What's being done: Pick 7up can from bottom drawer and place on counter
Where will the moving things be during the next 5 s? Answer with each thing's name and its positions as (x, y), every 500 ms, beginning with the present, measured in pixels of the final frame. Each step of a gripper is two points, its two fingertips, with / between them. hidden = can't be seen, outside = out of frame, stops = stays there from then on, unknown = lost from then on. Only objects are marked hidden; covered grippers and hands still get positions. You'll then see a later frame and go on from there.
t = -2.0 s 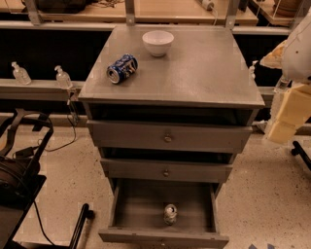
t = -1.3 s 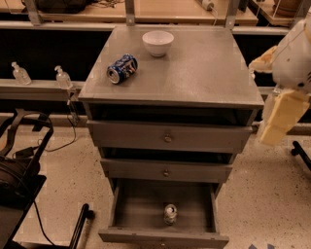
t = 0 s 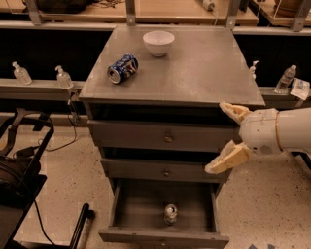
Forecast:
robot gripper: (220, 105)/(206, 170) (212, 109)/(202, 173) (201, 125)/(194, 187) (194, 150)/(187, 208) (195, 162)/(187, 217) (189, 165)/(182, 217) (185, 172)/(180, 221) (186, 176)/(180, 222) (185, 177)/(179, 222) (183, 178)/(177, 222) (181, 182)/(173, 222)

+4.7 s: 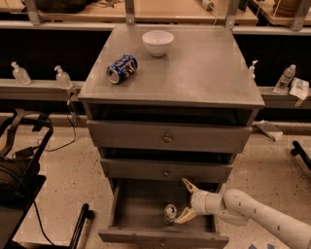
robot gripper: (182, 178)/(175, 222) (180, 183)/(172, 222) (179, 187)/(170, 223) (178, 191)/(170, 224) (178, 194)/(169, 226) (176, 197)/(168, 222) (175, 199)/(168, 221) (174, 199)/(168, 221) (175, 198)/(167, 222) (174, 198)/(167, 222) (171, 201)/(166, 218)

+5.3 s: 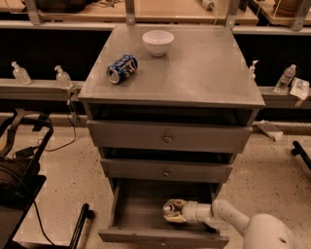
white and green 7up can: (169, 212) (170, 210) (173, 204) (177, 201) (182, 198) (192, 191) (201, 185) (213, 164) (221, 147) (231, 123) (242, 98)
robot gripper: (168, 201)/(164, 217) (169, 199)/(165, 215) (172, 193)/(169, 210) (176, 190)/(173, 207) (181, 186)/(176, 204) (191, 178)/(187, 197) (199, 170)/(196, 191) (211, 148)/(207, 170) (219, 130)/(215, 154) (229, 105)/(225, 128) (241, 78)/(234, 103)

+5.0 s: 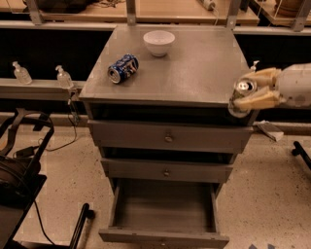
white and green 7up can: (242, 98) (242, 89) (241, 80) (238, 71) (232, 65) (225, 62) (218, 69) (216, 75) stops
robot gripper: (241, 78)/(234, 103) (239, 69)/(233, 93) (238, 61)/(231, 83) (236, 53)/(228, 74) (231, 47)/(223, 64) (226, 45)/(217, 59) (220, 52)/(211, 63) (218, 57)/(209, 70) (218, 59)/(208, 73) (239, 53)/(219, 78) (263, 46)/(242, 76)

